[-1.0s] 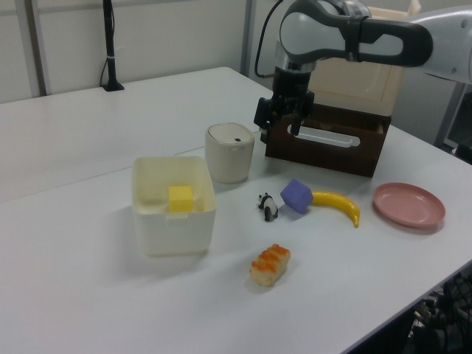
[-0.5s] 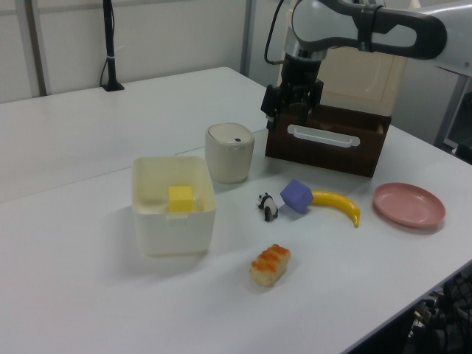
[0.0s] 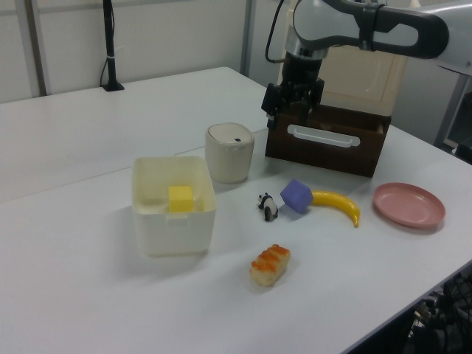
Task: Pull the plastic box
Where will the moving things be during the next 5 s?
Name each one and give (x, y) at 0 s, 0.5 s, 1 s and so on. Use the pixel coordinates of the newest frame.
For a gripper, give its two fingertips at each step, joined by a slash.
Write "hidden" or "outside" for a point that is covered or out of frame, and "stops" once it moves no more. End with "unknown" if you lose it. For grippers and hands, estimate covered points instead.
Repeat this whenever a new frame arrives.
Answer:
translucent white plastic box: (174, 205) (174, 205) (174, 205) (174, 205) (174, 205) (174, 205) (174, 205) (174, 205) (174, 205) (175, 205) (192, 205)
yellow cube: (181, 200) (181, 200) (181, 200) (181, 200) (181, 200) (181, 200) (181, 200) (181, 200) (181, 200) (181, 200) (197, 200)
gripper: (301, 122)/(272, 129) (301, 122)/(273, 128) (296, 121)/(280, 134) (238, 130)/(231, 147) (202, 139)/(201, 162) (194, 161)/(197, 185) (191, 165)/(194, 189) (197, 175)/(199, 198) (200, 181)/(202, 203) (205, 183)/(208, 205) (225, 183)/(230, 204)

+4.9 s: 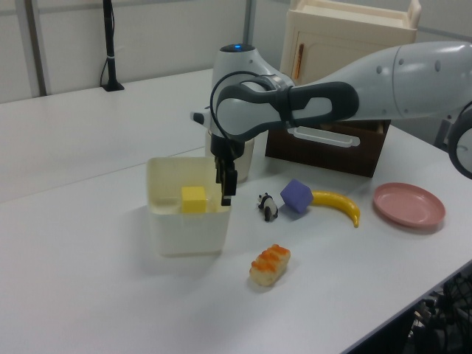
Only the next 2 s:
translucent white plastic box: (188, 205) (204, 205) stops
yellow cube: (194, 201) (206, 200) stops
gripper: (219, 183)/(224, 205) (241, 178)/(247, 199) (246, 167)/(240, 187) (300, 142)/(271, 151) (319, 128)/(288, 131)

